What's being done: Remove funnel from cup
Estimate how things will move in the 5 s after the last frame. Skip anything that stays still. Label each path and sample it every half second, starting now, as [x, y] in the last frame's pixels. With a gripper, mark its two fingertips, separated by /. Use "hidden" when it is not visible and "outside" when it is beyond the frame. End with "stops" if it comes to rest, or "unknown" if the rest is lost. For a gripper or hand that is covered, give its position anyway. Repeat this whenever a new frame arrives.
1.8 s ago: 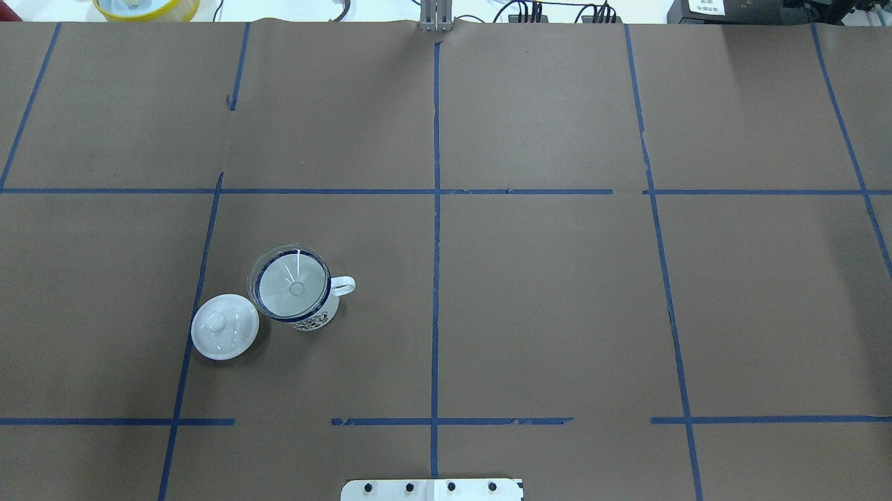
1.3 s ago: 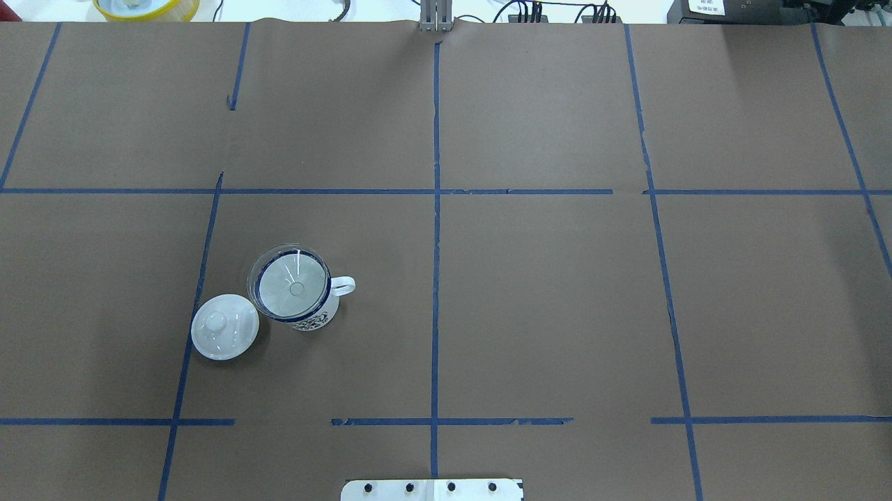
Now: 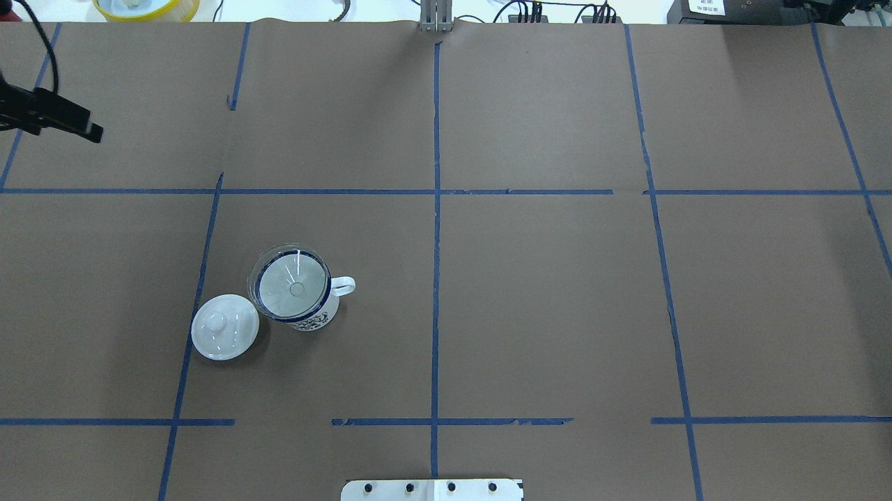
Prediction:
clear glass funnel: [291, 284] [291, 284] [291, 284] [291, 284] [289, 284] [276, 282] [251, 220] [284, 136] [288, 114] [284, 119] [284, 124]
robot's left gripper: [41, 128]/[96, 136] [199, 190]/[259, 185] [271, 256]/[331, 247] [299, 275]/[353, 267] [320, 279]/[333, 277] [317, 277]/[320, 277] [290, 199]/[293, 198] [305, 92]/[306, 90] [297, 70]/[298, 68] [284, 91]/[285, 89] [280, 104]/[286, 90]

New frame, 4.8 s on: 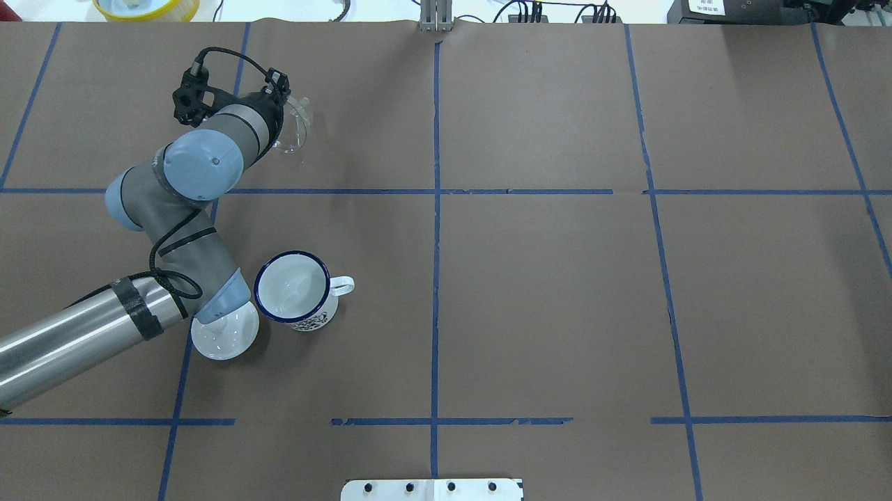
robot's left gripper: [283, 96]/[285, 92] [279, 103]/[291, 78] [237, 124]/[266, 94] [112, 207]/[160, 191] [110, 262]/[167, 260] [163, 294]/[219, 294] [184, 303]/[238, 303] [191, 312]/[245, 313] [197, 314]/[242, 316] [200, 316]/[240, 317] [211, 318]/[231, 318]

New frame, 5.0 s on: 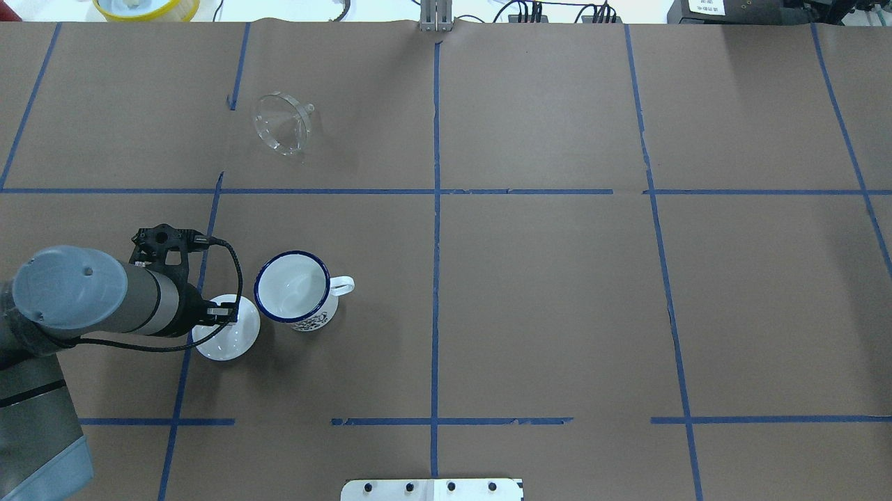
white round lid: [226, 327] [239, 308] [252, 288] [265, 269] [278, 270] [285, 280] [288, 287] stops
robot's left gripper: [211, 317]/[231, 318] [182, 297]/[204, 298] [185, 271]/[209, 272] [246, 255]/[269, 255] [261, 255]/[283, 255] [269, 267]/[291, 267] [272, 274]/[295, 273] [271, 274]/[293, 273] [271, 275]/[294, 274] [272, 275]/[295, 274] [262, 274]/[303, 273]

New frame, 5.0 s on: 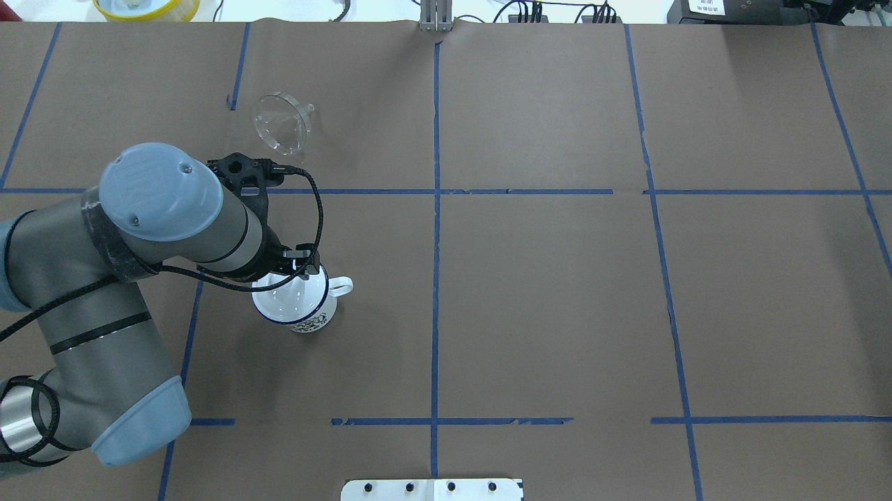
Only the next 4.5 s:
robot's left gripper: [260, 274]/[304, 273] [224, 248]/[286, 254] [71, 172]/[131, 190] outside outside outside stops

